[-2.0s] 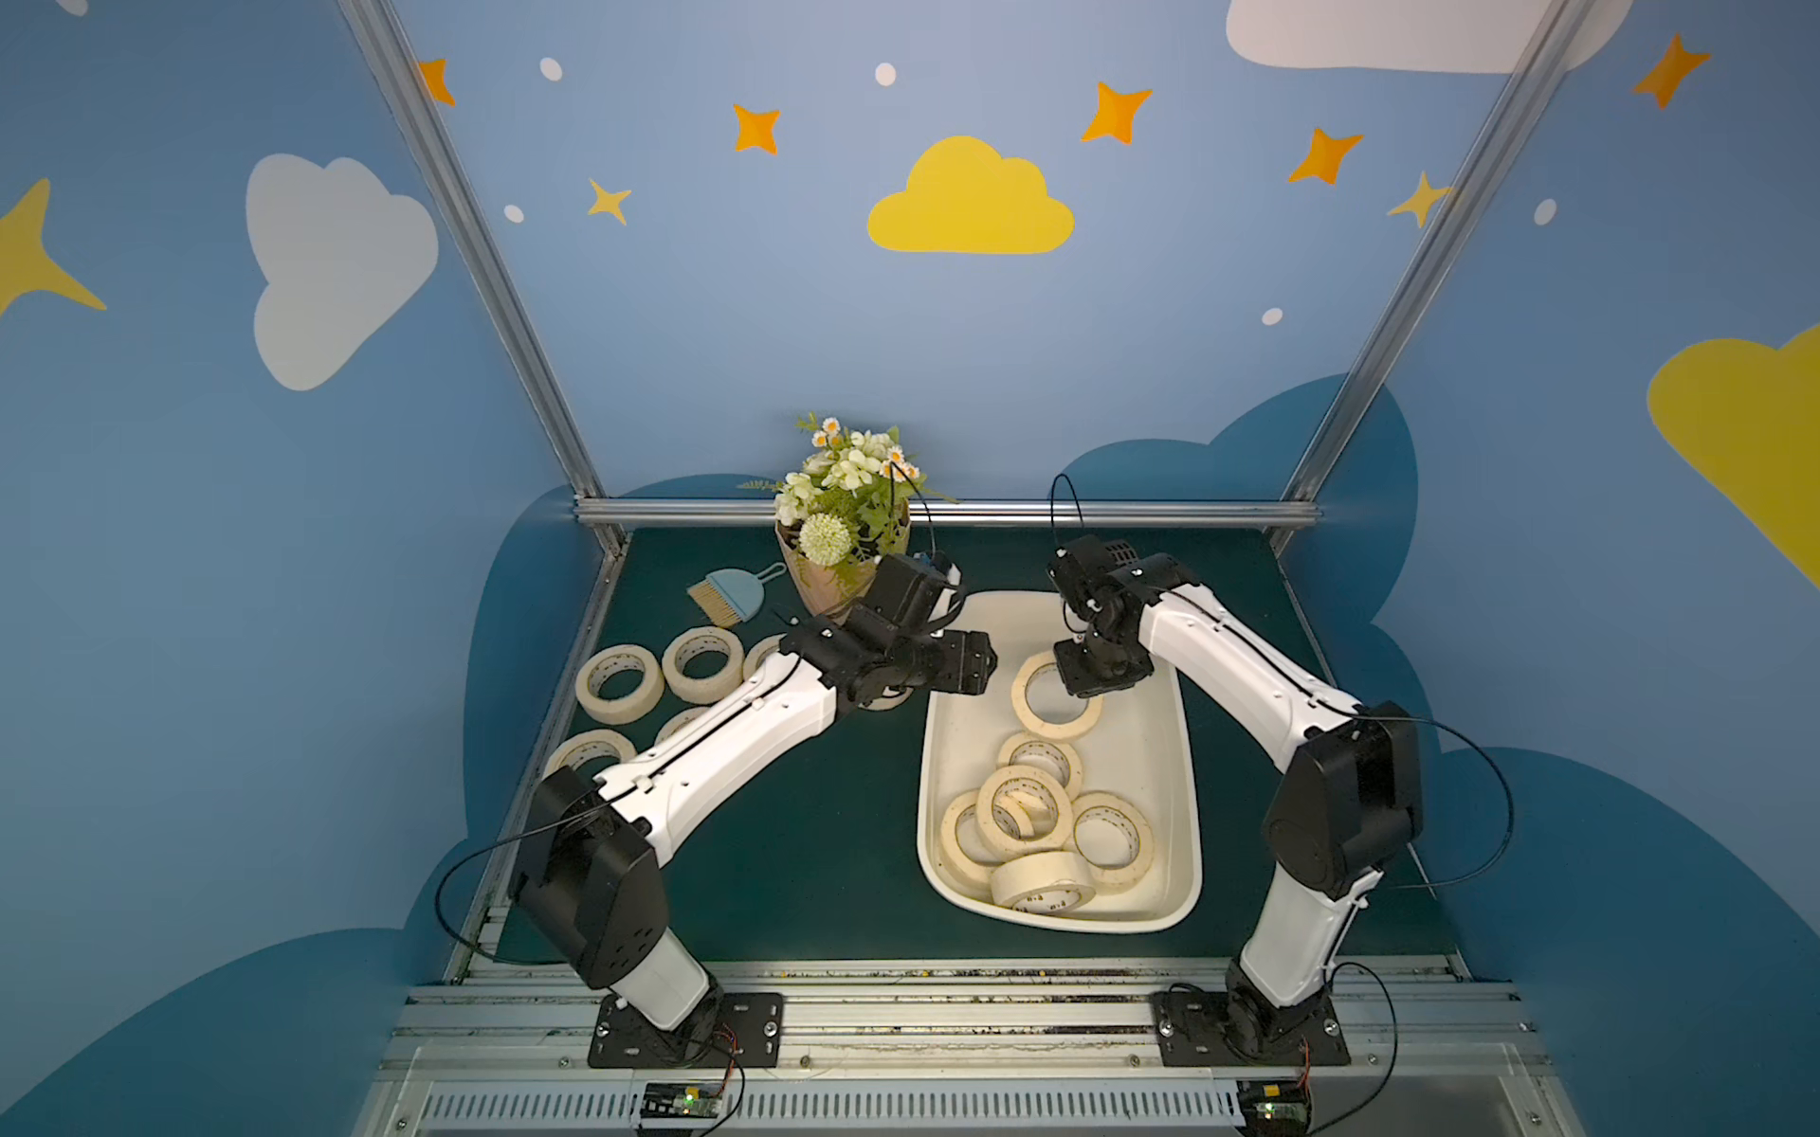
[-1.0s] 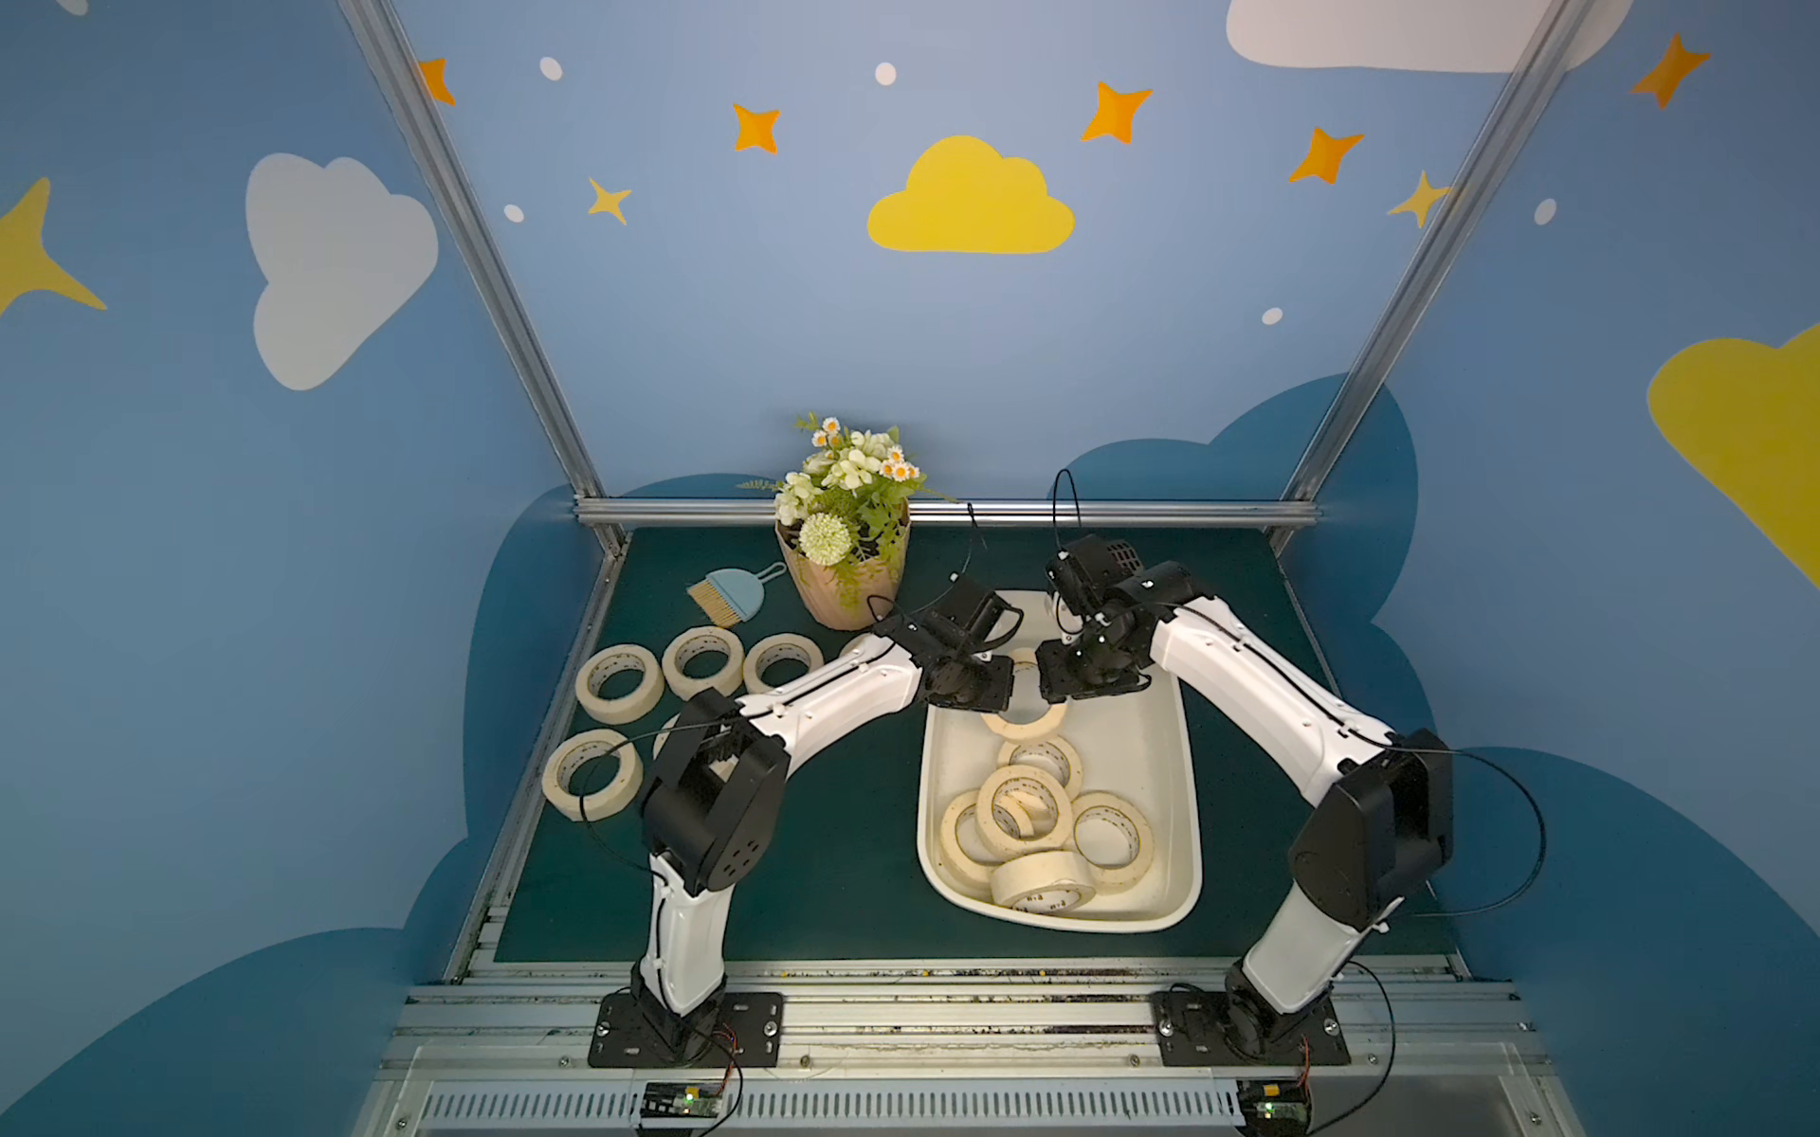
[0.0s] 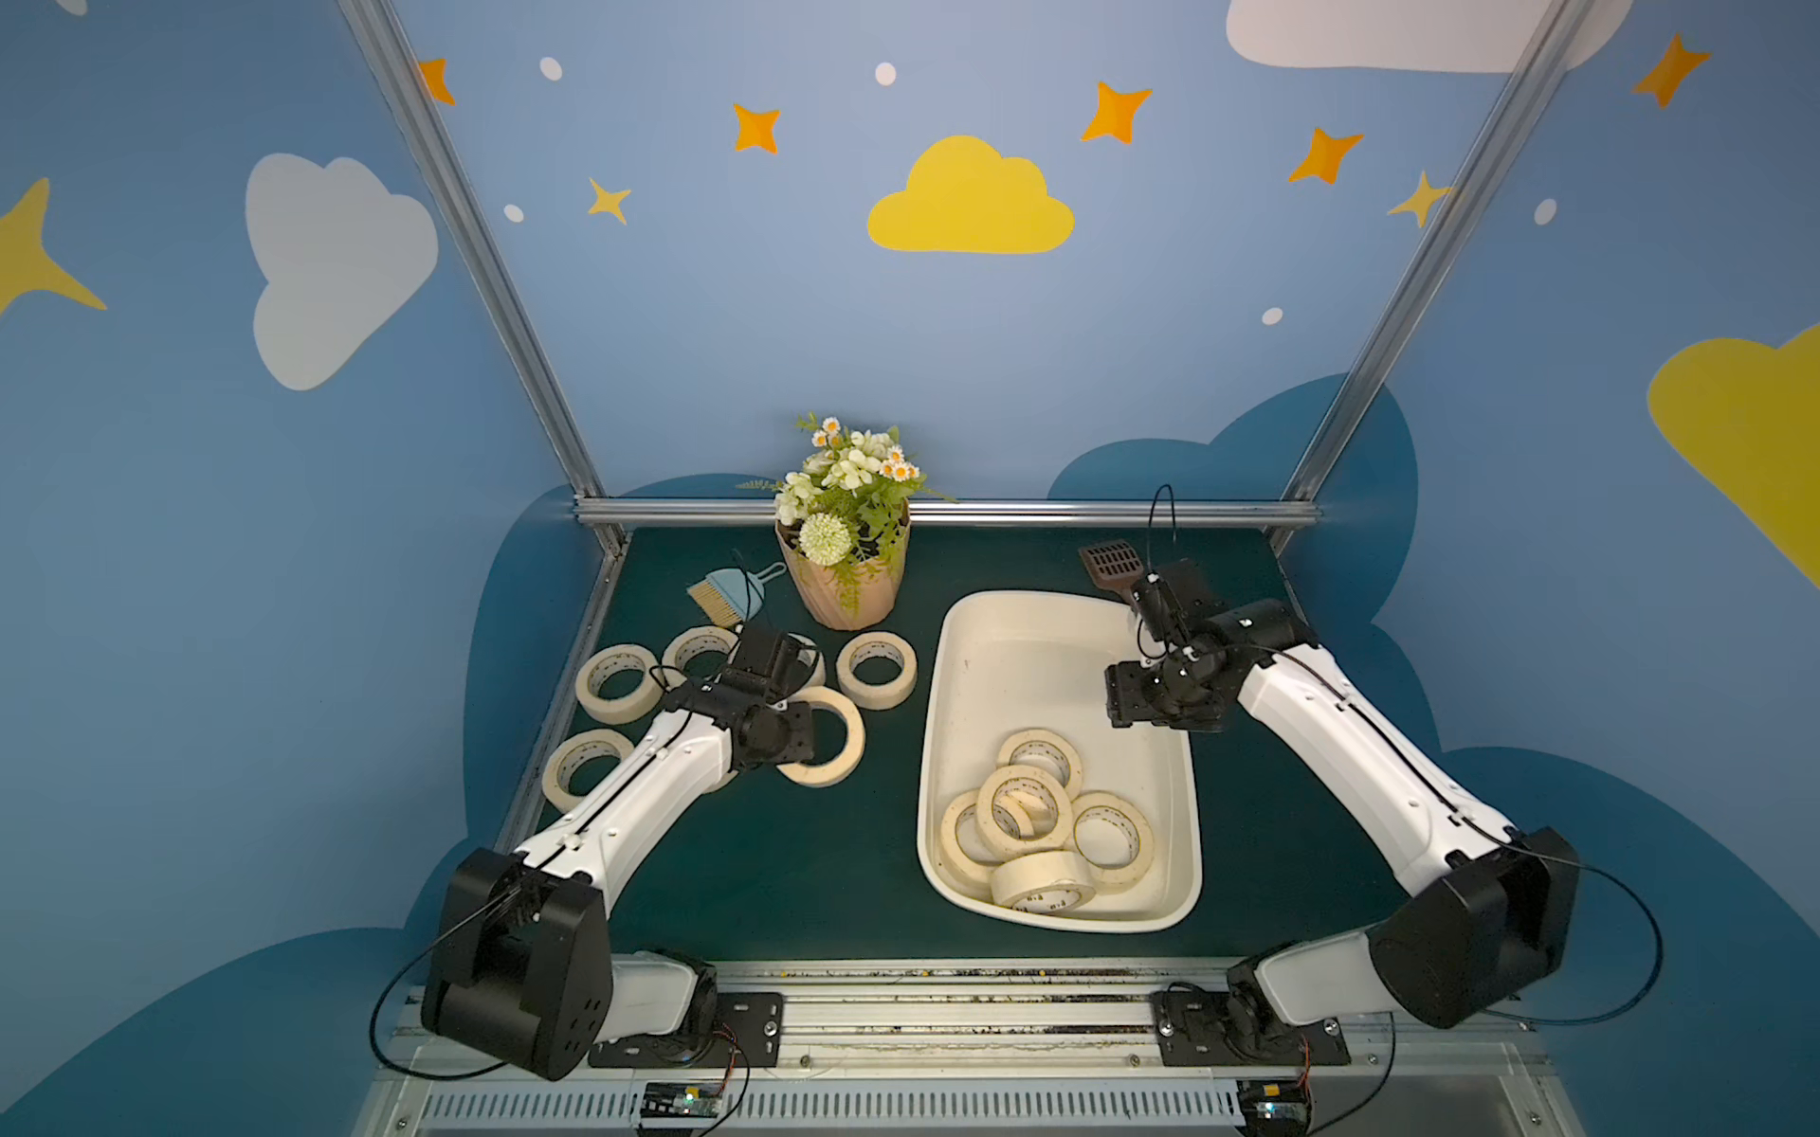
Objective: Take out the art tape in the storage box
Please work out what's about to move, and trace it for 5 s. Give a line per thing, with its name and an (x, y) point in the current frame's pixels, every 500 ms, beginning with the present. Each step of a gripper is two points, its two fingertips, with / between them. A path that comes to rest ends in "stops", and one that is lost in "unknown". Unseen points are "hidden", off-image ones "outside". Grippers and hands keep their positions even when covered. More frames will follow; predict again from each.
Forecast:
cream masking tape roll: (1024, 807) (1024, 807) (1024, 807) (1024, 807) (1018, 799) (1008, 728) (1004, 722) (983, 719) (907, 708) (870, 725) (873, 742)
cream masking tape roll: (1038, 767) (1038, 767) (1038, 767) (1038, 767) (1038, 767) (1038, 767) (1038, 767) (1038, 767) (1038, 767) (1056, 763) (1075, 759)
robot's left gripper: (784, 745)/(797, 744) (773, 778)/(785, 775) (755, 766)/(766, 763) (731, 768)/(780, 751) (798, 708)/(850, 702) (915, 682)/(967, 692) (962, 703)/(985, 708) (959, 705)/(969, 707) (870, 697)/(881, 698) (818, 755)/(829, 755) (843, 735)/(853, 735)
robot's right gripper: (1111, 706)/(1164, 703) (1103, 714)/(1155, 711) (1072, 761)/(1120, 752) (1032, 790)/(1076, 781) (1054, 786)/(1066, 784) (1038, 708)/(1048, 706) (1035, 711)/(1045, 709) (1027, 700)/(1084, 690) (1099, 722)/(1160, 724) (1110, 722)/(1169, 727) (1150, 704)/(1211, 712)

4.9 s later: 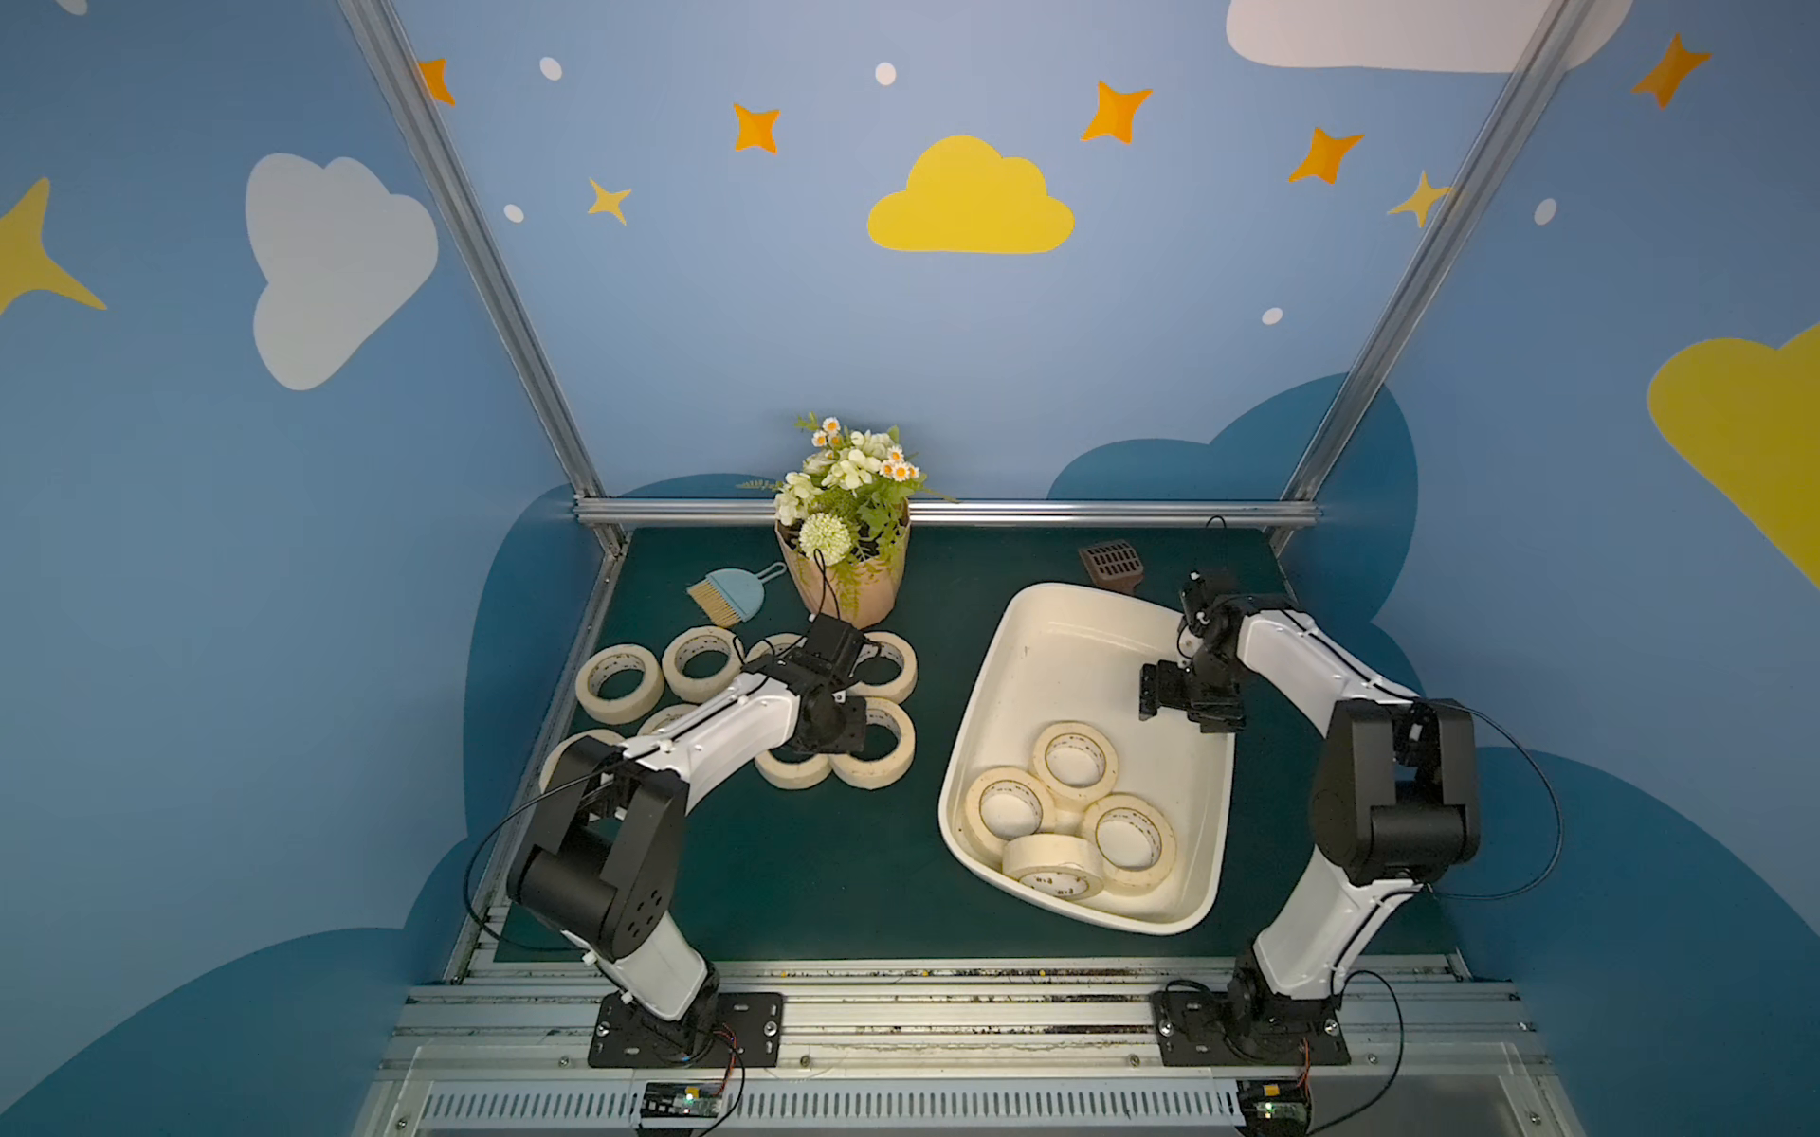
cream masking tape roll: (1075, 759) (1075, 759) (1075, 759) (1075, 759) (1075, 759) (1073, 751) (1051, 740) (1028, 730) (961, 725) (857, 736) (675, 808)
robot's left gripper: (837, 739)/(848, 739) (868, 736)/(878, 738) (867, 743)/(877, 743) (863, 741)/(873, 742) (824, 739)/(863, 740) (856, 679)/(906, 688) (970, 697)/(1018, 715) (992, 699)/(1009, 706) (981, 706)/(991, 710) (804, 724)/(815, 723) (633, 856)/(640, 844)
robot's right gripper: (1155, 705)/(1215, 715) (1113, 715)/(1172, 714) (1115, 726)/(1175, 724) (1099, 753)/(1149, 753) (1101, 755)/(1131, 756) (1115, 741)/(1126, 740) (1070, 701)/(1081, 699) (1050, 717)/(1061, 713) (1037, 713)/(1087, 700) (1073, 691)/(1133, 682) (1078, 704)/(1137, 697)

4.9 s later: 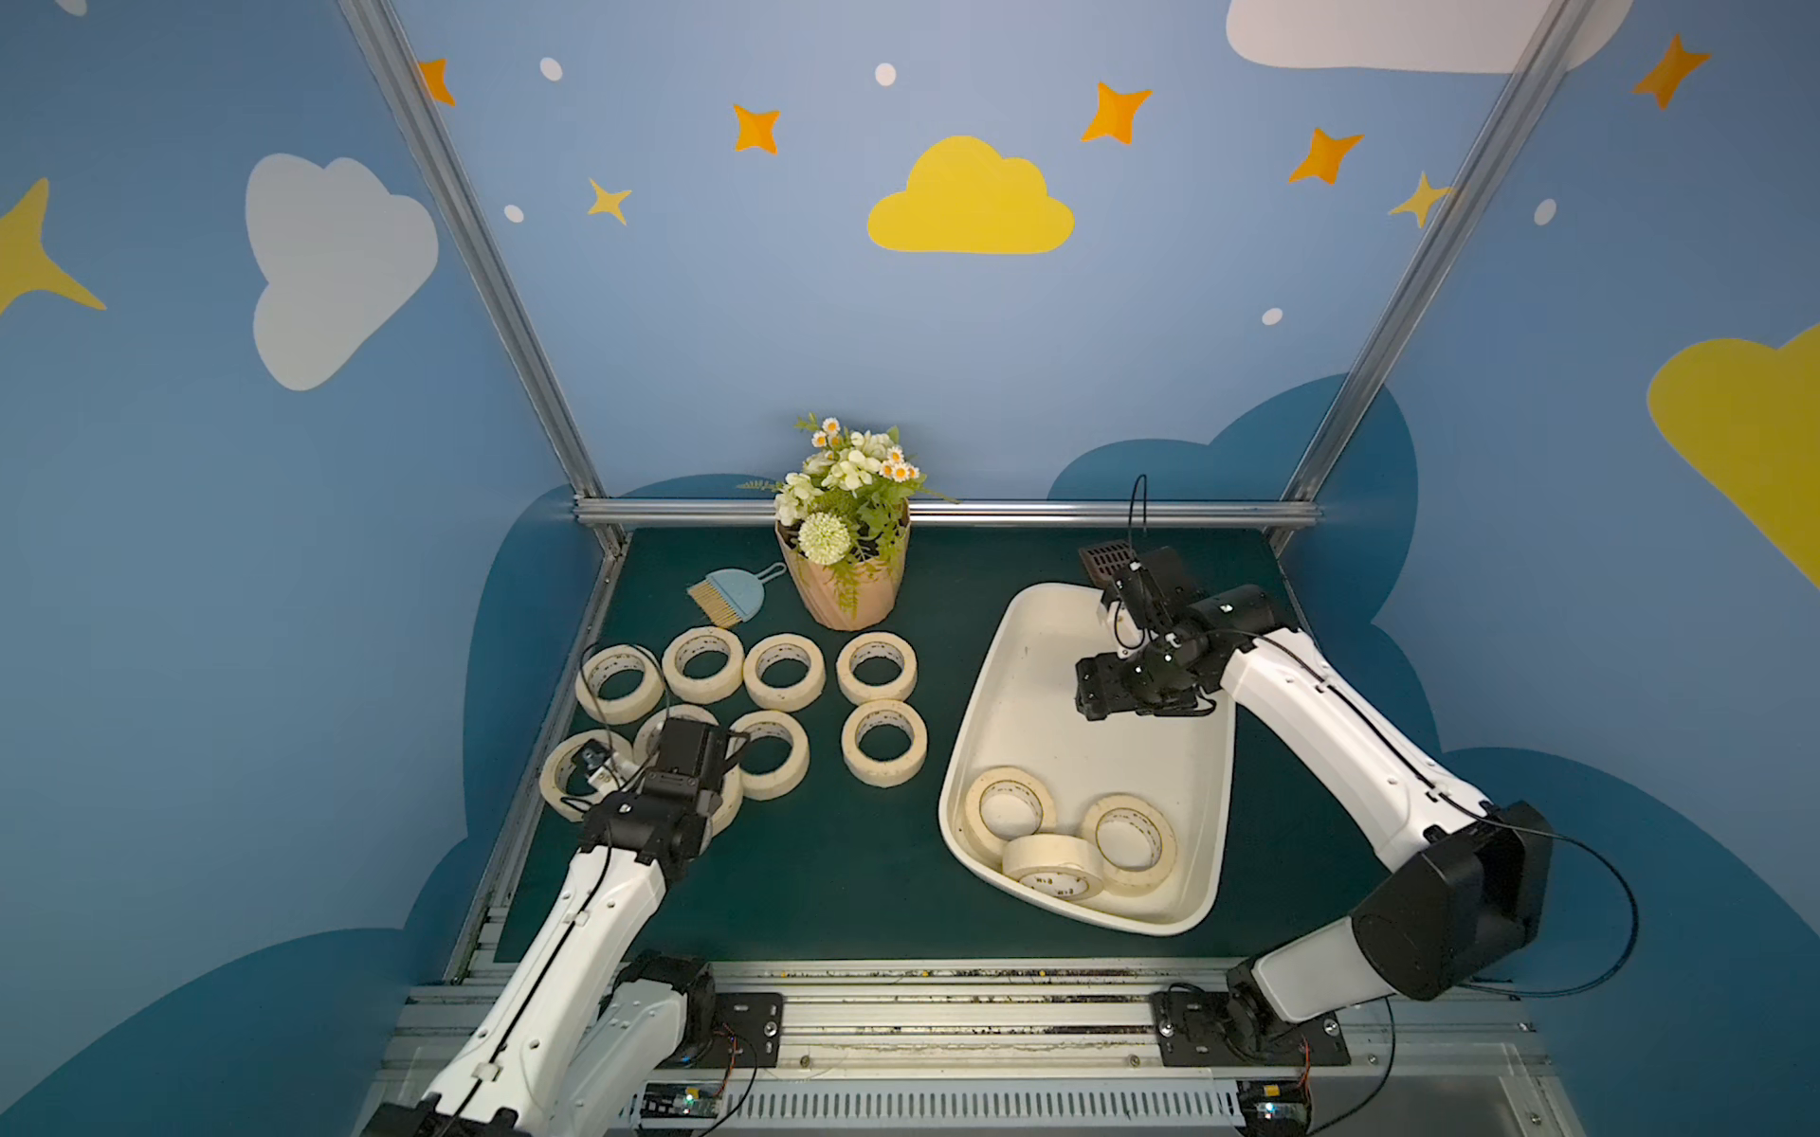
cream masking tape roll: (691, 790) (611, 878) (603, 875) stops
cream masking tape roll: (1010, 810) (1010, 810) (1010, 810) (1013, 797) (1016, 784) (1020, 769) (1025, 750) (1030, 732) (1007, 716) (889, 740) (765, 819)
robot's left gripper: (657, 822)/(666, 812) (595, 934)/(598, 921) (583, 932)/(587, 899) (570, 923)/(590, 844) (639, 786)/(690, 732) (836, 678)/(904, 683) (964, 683)/(1023, 709) (1007, 697)/(1026, 705) (987, 703)/(998, 706) (867, 693)/(880, 694) (710, 861)/(721, 852)
robot's right gripper: (1080, 702)/(1139, 694) (1070, 711)/(1128, 704) (1068, 767)/(1124, 760) (1035, 792)/(1086, 782) (1030, 794)/(1055, 789) (1067, 740)/(1080, 737) (1068, 717)/(1081, 714) (1067, 714)/(1080, 711) (1069, 702)/(1133, 693) (1141, 719)/(1213, 720) (1125, 720)/(1193, 722)

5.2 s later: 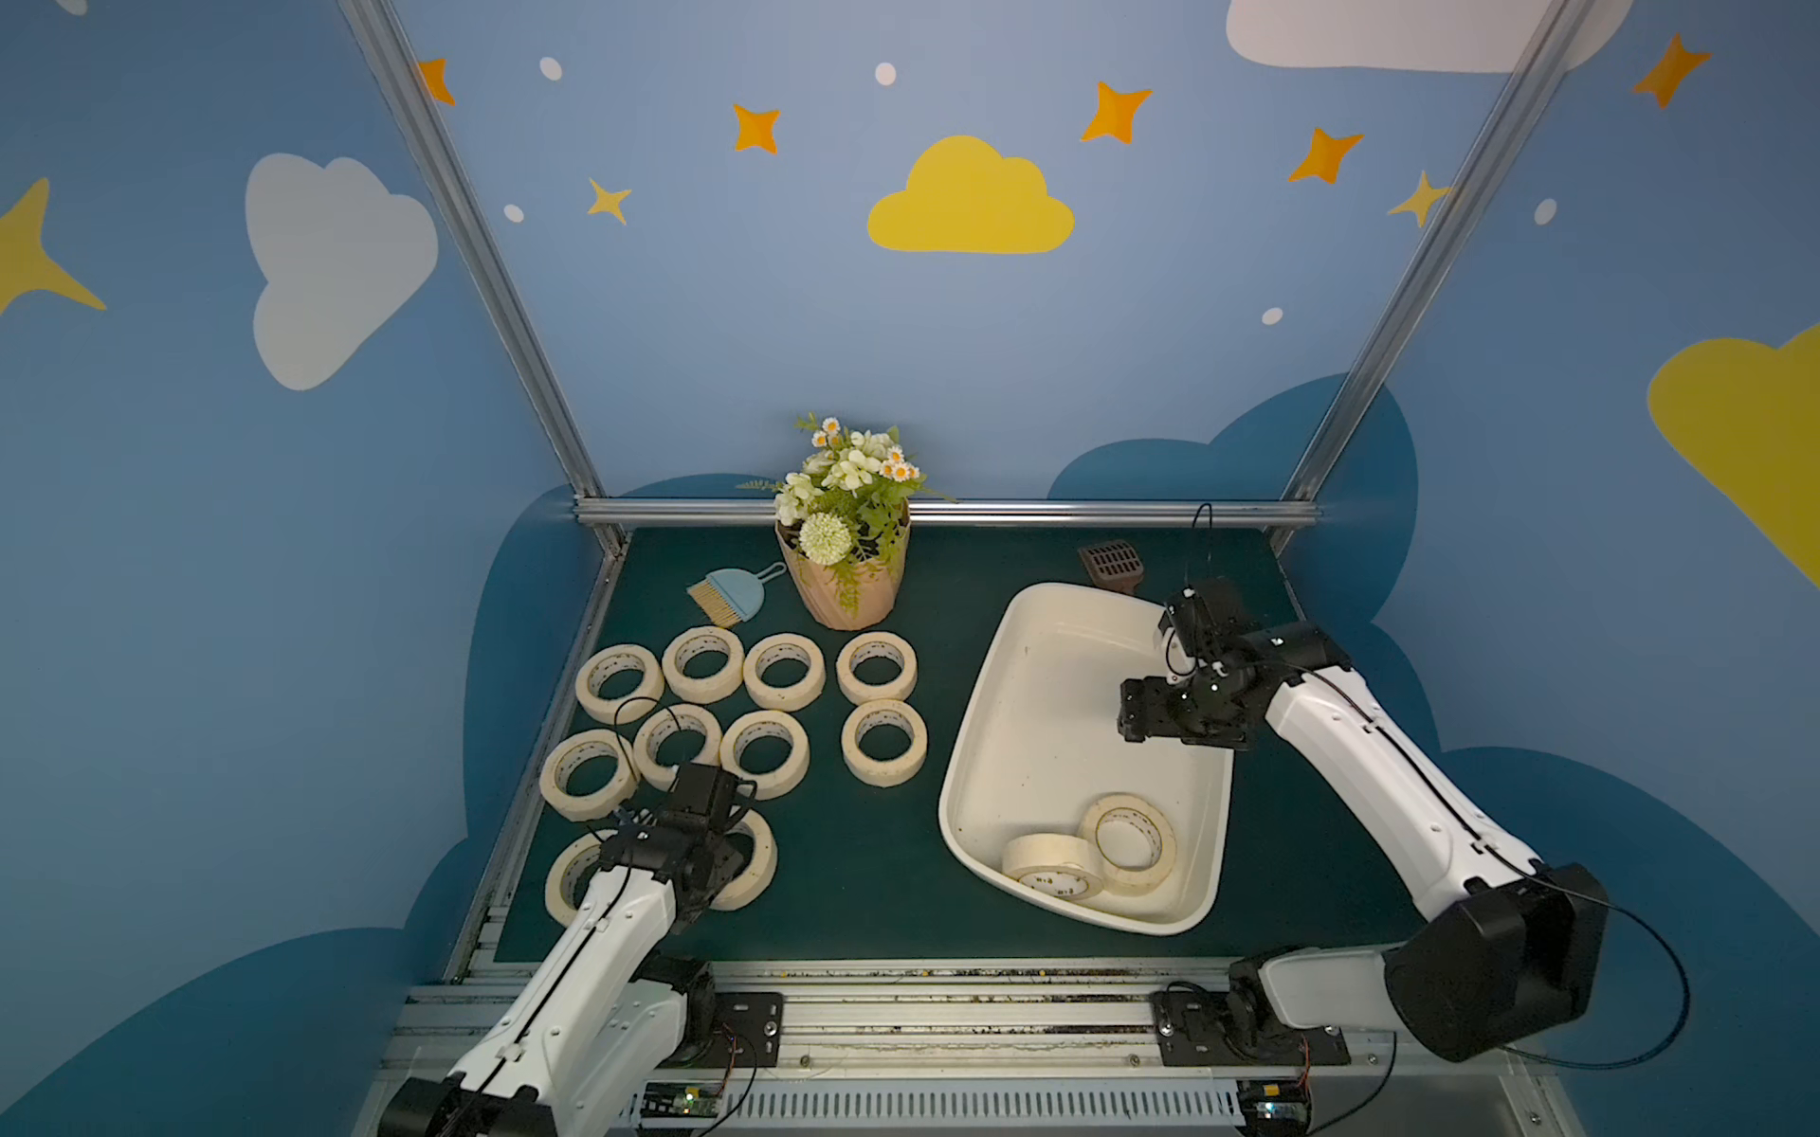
cream masking tape roll: (1126, 841) (1126, 841) (1126, 841) (1119, 824) (1081, 735) (1038, 706) (1018, 713) (1004, 711) (941, 702) (830, 839) (822, 839)
robot's left gripper: (695, 891)/(705, 880) (682, 892)/(694, 875) (670, 874)/(719, 815) (722, 755)/(789, 722) (863, 660)/(933, 663) (962, 669)/(1027, 692) (983, 693)/(1002, 700) (973, 698)/(985, 702) (901, 686)/(914, 691) (792, 835)/(806, 835) (782, 846)/(795, 843)
robot's right gripper: (1124, 721)/(1192, 723) (1105, 752)/(1169, 750) (1124, 800)/(1188, 803) (1138, 817)/(1175, 820) (1132, 729)/(1144, 729) (1058, 700)/(1070, 697) (1047, 708)/(1059, 705) (1040, 700)/(1086, 694) (1124, 704)/(1176, 703) (1123, 727)/(1174, 726) (1121, 733)/(1172, 733)

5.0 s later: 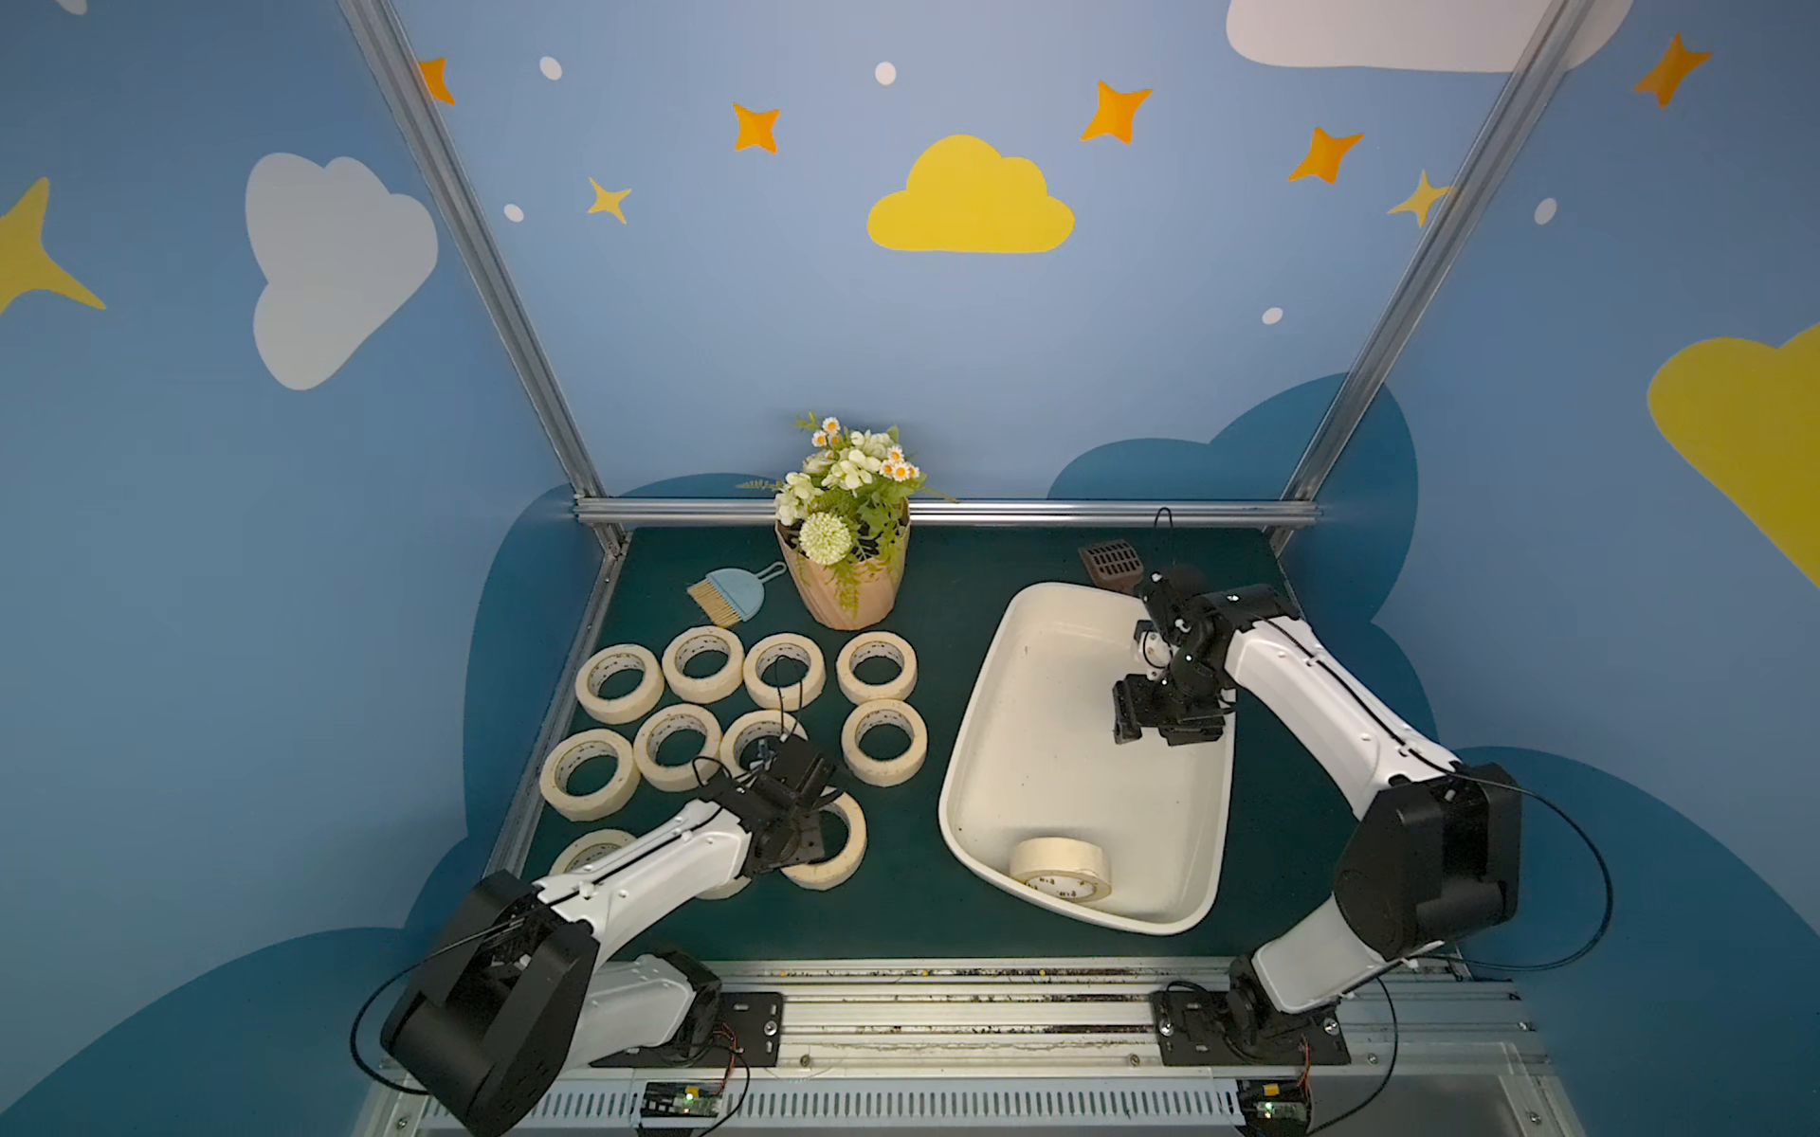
cream masking tape roll: (1061, 870) (1061, 870) (1061, 870) (1061, 870) (1069, 829) (1083, 742) (1010, 711) (995, 716) (973, 711) (867, 711) (856, 789)
robot's left gripper: (782, 846)/(795, 843) (765, 838)/(779, 833) (747, 838)/(804, 815) (752, 819)/(809, 797) (753, 816)/(809, 796) (805, 744)/(863, 738) (940, 702)/(994, 718) (971, 702)/(980, 705) (943, 699)/(953, 702) (829, 709)/(841, 710) (839, 780)/(850, 783)
robot's right gripper: (1121, 733)/(1172, 733) (1094, 796)/(1145, 785) (1050, 841)/(1110, 818) (1044, 869)/(1102, 844) (1058, 837)/(1079, 829) (1073, 721)/(1096, 718) (1004, 701)/(1023, 701) (989, 707)/(1007, 706) (994, 697)/(1042, 695) (1064, 697)/(1124, 697) (1071, 713)/(1132, 715)

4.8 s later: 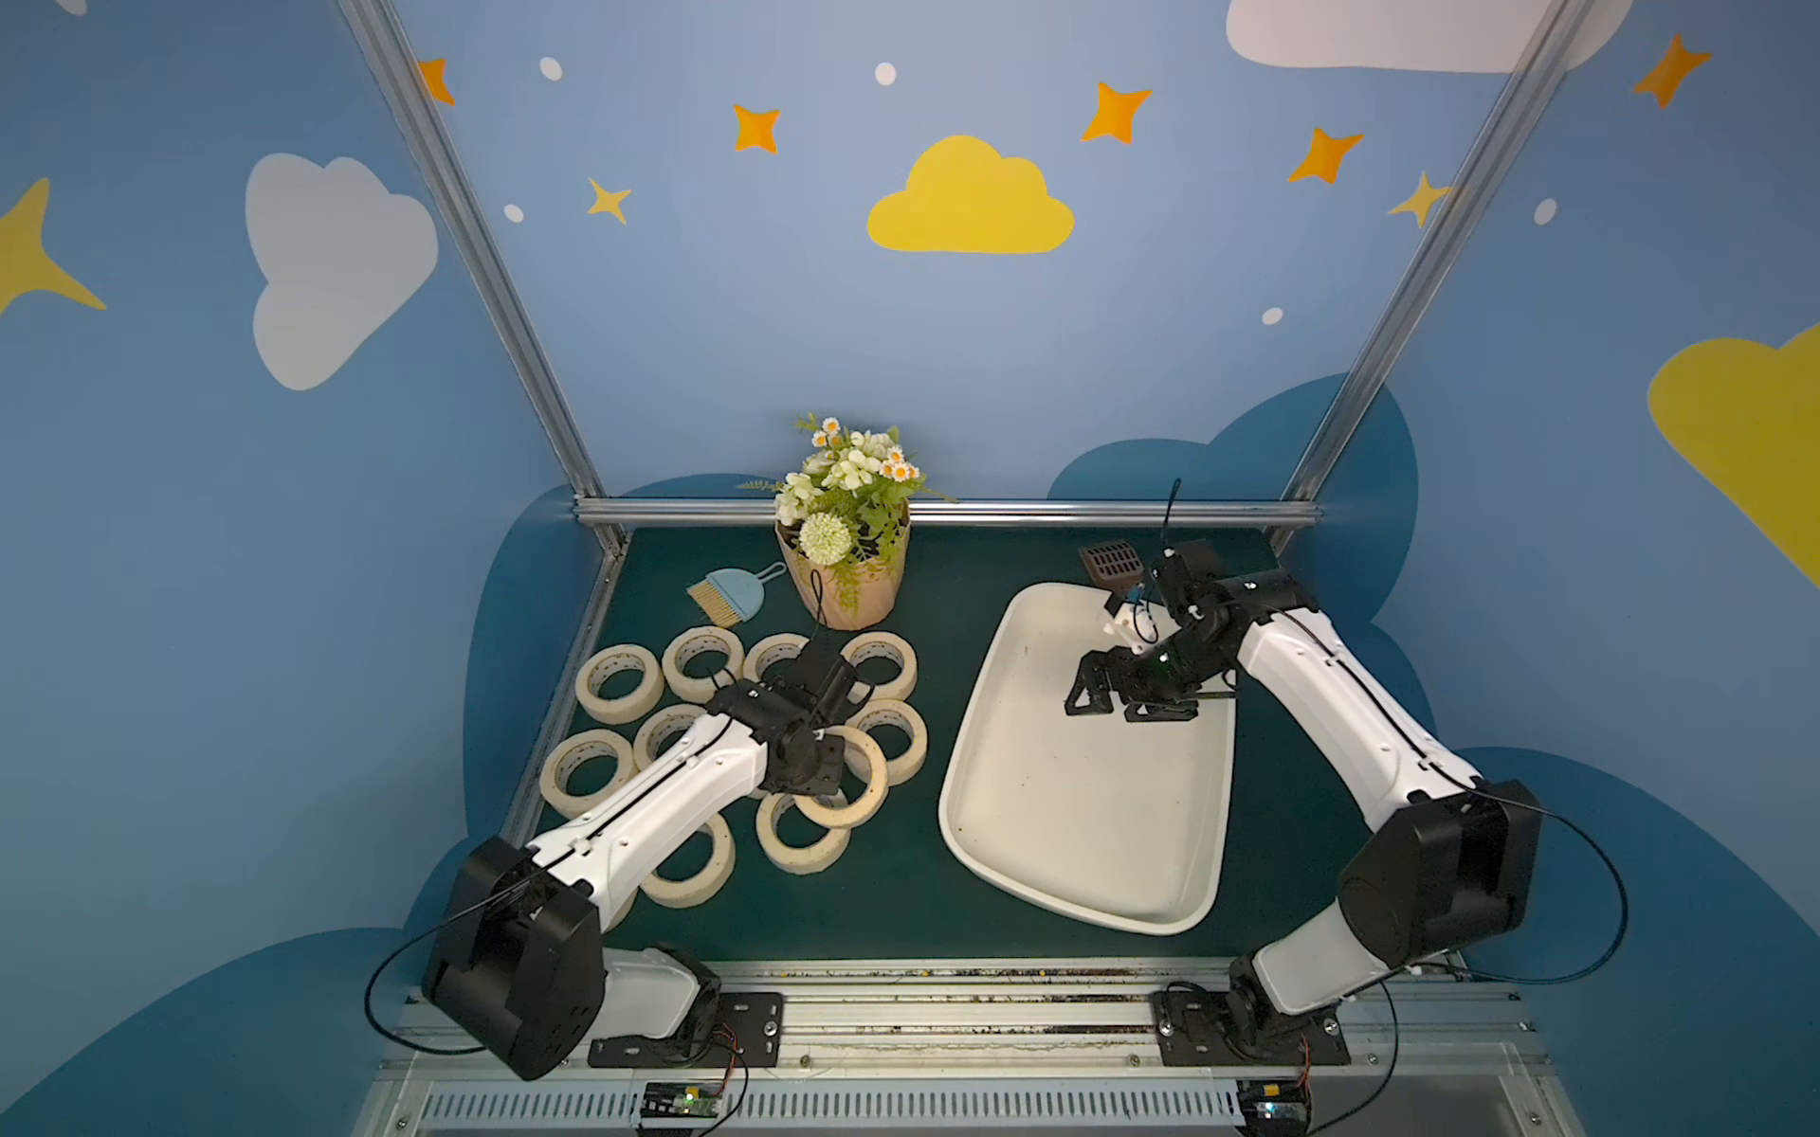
cream masking tape roll: (839, 776) (882, 809) (901, 827) stops
white plastic storage box: (1092, 756) (1112, 761) (1126, 765) stops
robot's left gripper: (803, 777)/(815, 778) (887, 802)/(897, 806) (866, 827)/(877, 829) (840, 814)/(899, 820) (809, 723)/(878, 732) (701, 698)/(769, 695) stops
robot's right gripper: (1067, 709)/(1127, 711) (1086, 714)/(1149, 716) (1102, 709)/(1166, 714) (1111, 714)/(1176, 720) (1125, 696)/(1191, 696) (1167, 679)/(1236, 682) stops

